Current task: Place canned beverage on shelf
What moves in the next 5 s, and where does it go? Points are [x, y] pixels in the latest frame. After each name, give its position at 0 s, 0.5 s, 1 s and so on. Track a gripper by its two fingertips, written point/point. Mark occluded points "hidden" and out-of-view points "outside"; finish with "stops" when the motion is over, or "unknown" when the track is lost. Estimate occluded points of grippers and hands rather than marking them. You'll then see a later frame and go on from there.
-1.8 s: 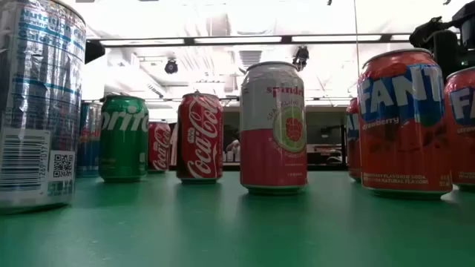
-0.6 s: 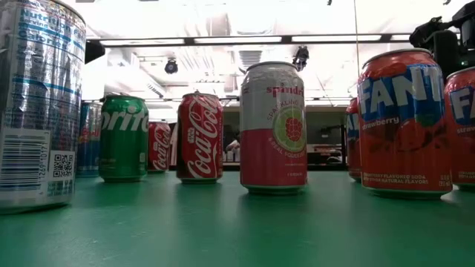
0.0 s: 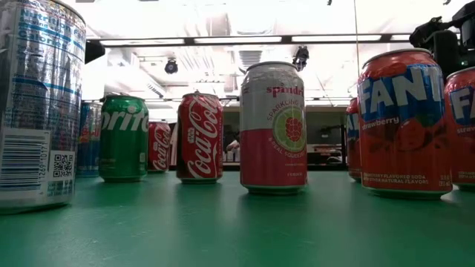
robot's left gripper: [103, 49]/[103, 49] [103, 31]/[103, 31] outside outside [125, 1]/[125, 1] [116, 26]/[116, 26] [120, 36]/[120, 36] [132, 55]/[125, 49] [135, 70]/[129, 69] [133, 94]/[128, 92] [132, 106]/[126, 104]
robot's right gripper: [364, 91]/[364, 91] [364, 90]/[364, 90] [365, 43]/[364, 44] [344, 37]/[344, 38] [335, 42]/[335, 43] [331, 54]/[331, 54] [327, 68]/[327, 68] [321, 77]/[321, 77] stops

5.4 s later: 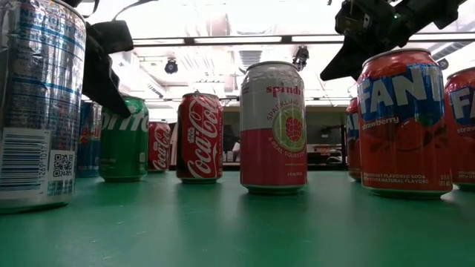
green Sprite can: [123, 138] [125, 138] [131, 103] [168, 24] [210, 28] [235, 54] [242, 73] [244, 80] stops
robot's left gripper: [132, 116]/[129, 113] [131, 116]/[131, 113] [140, 80]/[140, 71] [170, 9]/outside [212, 16]/[212, 5] [238, 43]/[236, 37] [246, 60]/[242, 55] [248, 71]/[244, 67] [247, 72]/[243, 67] [246, 74]/[242, 68] [247, 76]/[243, 70]
robot's right gripper: [320, 77]/[320, 77] [320, 77]/[320, 77] [320, 77]/[320, 78] [318, 74]/[318, 74] [320, 60]/[319, 60] [322, 64]/[322, 64] stops

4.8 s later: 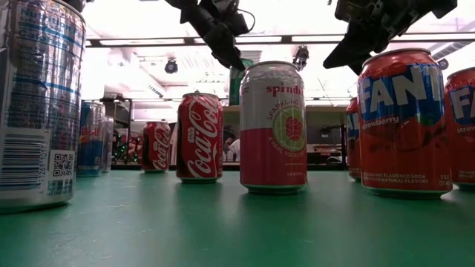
robot's left gripper: [246, 77]/[242, 71] [247, 76]/[243, 70] [247, 79]/[243, 72] [239, 65]/[235, 55] [224, 32]/[215, 11] [202, 9]/outside [187, 31]/[188, 11] [177, 39]/[178, 17] [179, 41]/[181, 25] [180, 37]/[181, 32] [182, 38]/[182, 38]
robot's right gripper: [323, 65]/[323, 65] [323, 65]/[323, 65] [323, 65]/[323, 65] [323, 65]/[323, 65] [299, 57]/[299, 58] [263, 56]/[264, 56] [261, 59]/[261, 59] [266, 67]/[266, 67] [264, 73]/[264, 73] [264, 77]/[264, 77] [253, 87]/[253, 87]

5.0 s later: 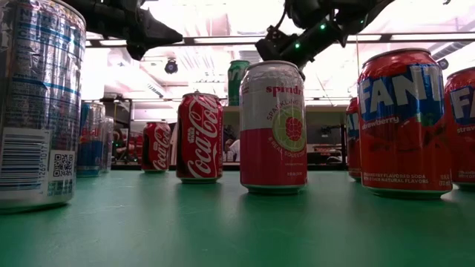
green Sprite can: [240, 83] [232, 84] [231, 85] [232, 85] [233, 85] [232, 85] [231, 85] [226, 86] stops
robot's right gripper: [253, 87]/[253, 87] [242, 98]/[242, 98] [228, 85]/[228, 85] [227, 82]/[227, 82] [230, 86]/[231, 86] [247, 97]/[247, 97] [245, 94]/[245, 94] [238, 99]/[238, 99] [233, 101]/[233, 101] [225, 86]/[225, 86] [229, 87]/[229, 87]

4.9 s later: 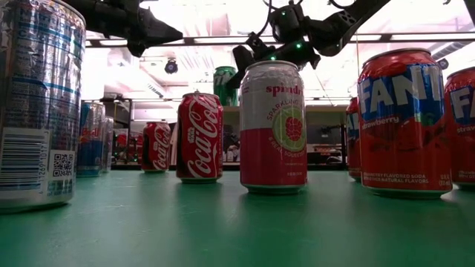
robot's left gripper: [182, 36]/[182, 36] [182, 36]/[182, 36] [182, 36]/[182, 36] [182, 36]/[182, 36] [203, 43]/[203, 43] [232, 57]/[232, 57] [235, 83]/[235, 83] [231, 82]/[231, 82] [228, 82]/[228, 82] [226, 83]/[226, 83] [224, 83]/[224, 83]
robot's right gripper: [228, 86]/[228, 86] [231, 88]/[231, 88] [237, 94]/[238, 94] [240, 95]/[240, 95] [256, 72]/[257, 72] [274, 64]/[274, 64] [279, 64]/[279, 64] stops

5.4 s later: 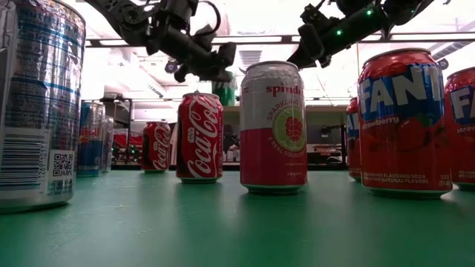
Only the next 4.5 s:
robot's left gripper: [231, 78]/[231, 78] [237, 79]/[237, 79] [234, 81]/[234, 81] [231, 84]/[231, 84] [231, 85]/[231, 85] [222, 76]/[222, 76] [214, 94]/[214, 94] [217, 92]/[217, 92] [219, 89]/[219, 89] [205, 64]/[205, 64]

